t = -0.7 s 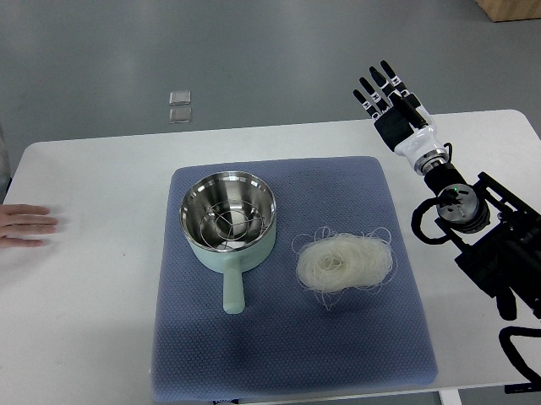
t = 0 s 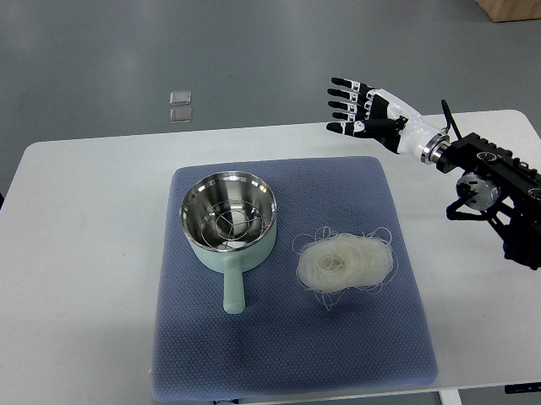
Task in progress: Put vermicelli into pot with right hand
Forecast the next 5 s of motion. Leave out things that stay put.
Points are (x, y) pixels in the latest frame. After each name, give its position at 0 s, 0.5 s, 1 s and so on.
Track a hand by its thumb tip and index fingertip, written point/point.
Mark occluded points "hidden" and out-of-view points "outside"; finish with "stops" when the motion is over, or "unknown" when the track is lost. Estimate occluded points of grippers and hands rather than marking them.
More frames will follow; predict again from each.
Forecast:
white vermicelli bundle: (345, 262) (345, 262) (345, 262) (345, 262) (344, 266) (360, 238) (374, 157) (299, 149) (231, 191) (222, 211) (223, 217)
right robot hand: (328, 127)/(333, 115) (355, 168)/(323, 137) (362, 214)/(317, 174) (356, 262)/(315, 222) (353, 282)/(320, 244) (363, 247)/(340, 215) (373, 162)/(354, 130) (295, 154)/(276, 121) (225, 194)/(207, 164) (225, 217)/(191, 180) (276, 166)/(244, 124)

